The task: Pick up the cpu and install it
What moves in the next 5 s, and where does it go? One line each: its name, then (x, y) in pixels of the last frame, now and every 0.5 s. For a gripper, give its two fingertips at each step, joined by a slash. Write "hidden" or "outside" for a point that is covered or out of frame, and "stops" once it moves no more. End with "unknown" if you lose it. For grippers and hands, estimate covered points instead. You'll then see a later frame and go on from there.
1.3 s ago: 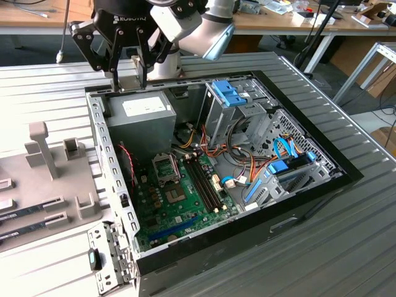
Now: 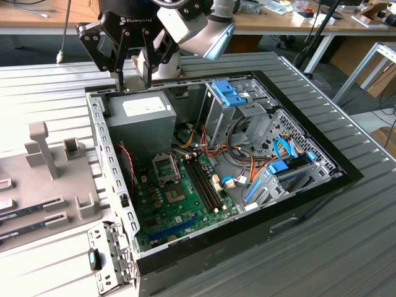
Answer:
square silver CPU: (134, 83) (136, 83) (138, 84) (140, 84) (141, 84) (143, 84) (145, 84) (147, 85) (148, 85) (151, 85) (153, 86)
gripper: (145, 84)/(122, 87) (147, 84)/(124, 87) (149, 84)/(126, 88) (151, 84)/(128, 88) (152, 84)/(130, 88) (154, 85)/(131, 88) (156, 85)/(134, 88) (157, 85)/(135, 89) (159, 85)/(137, 89) (160, 85)/(139, 89) (162, 86)/(141, 89)

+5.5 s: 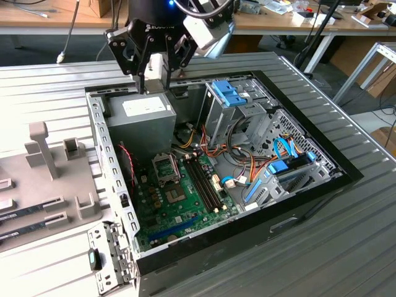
square silver CPU: (154, 86) (155, 86) (157, 86) (158, 87) (160, 87) (161, 87) (163, 87) (165, 87) (166, 88) stops
gripper: (164, 86)/(142, 89) (165, 86)/(143, 90) (166, 86)/(145, 90) (167, 87)/(146, 90) (169, 87)/(148, 90) (170, 87)/(150, 91) (172, 87)/(152, 91) (174, 88)/(154, 91) (175, 88)/(155, 91) stops

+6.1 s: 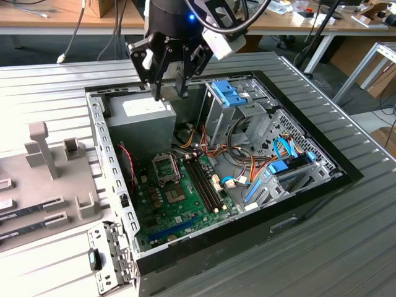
square silver CPU: (169, 93) (170, 96) (171, 98) (171, 99) (171, 100) (172, 101) (172, 102) (172, 103) stops
gripper: (177, 92)/(157, 96) (179, 97)/(159, 101) (179, 98)/(159, 101) (179, 98)/(159, 102) (180, 99)/(160, 103) (180, 100)/(160, 104) (180, 101)/(160, 105) (180, 102)/(161, 106) stops

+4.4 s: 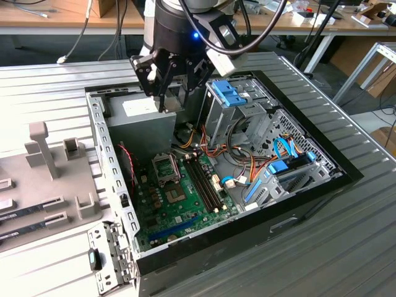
square silver CPU: (173, 105) (173, 105) (173, 106) (173, 108) (173, 109) (174, 110) (174, 111) (174, 112) (174, 113) stops
gripper: (181, 104)/(161, 108) (181, 105)/(161, 109) (181, 106)/(162, 110) (182, 107)/(162, 111) (182, 108)/(162, 112) (182, 108)/(163, 113) (182, 109)/(163, 113) (182, 110)/(163, 114) (183, 112)/(163, 116) stops

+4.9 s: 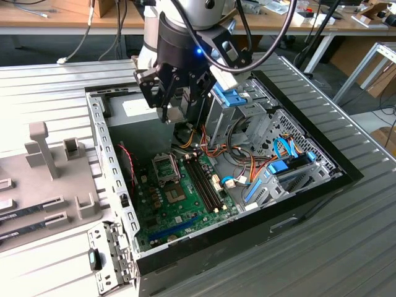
square silver CPU: (175, 115) (175, 116) (176, 117) (176, 118) (176, 119) (176, 120) (176, 121) (176, 122) stops
gripper: (183, 114)/(164, 118) (183, 115)/(164, 119) (183, 115)/(164, 120) (184, 116)/(164, 121) (184, 118)/(165, 122) (184, 119)/(165, 123) (184, 120)/(165, 124) stops

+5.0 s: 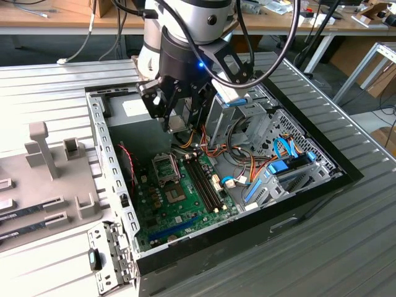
square silver CPU: (177, 124) (177, 124) (177, 125) (177, 126) (177, 127) (178, 127) (178, 128) (178, 129) stops
gripper: (185, 122)/(166, 127) (185, 123)/(166, 127) (185, 124)/(166, 128) (185, 124)/(166, 129) (185, 125)/(166, 129) (185, 125)/(166, 130) (185, 126)/(166, 131) (186, 127)/(167, 132) stops

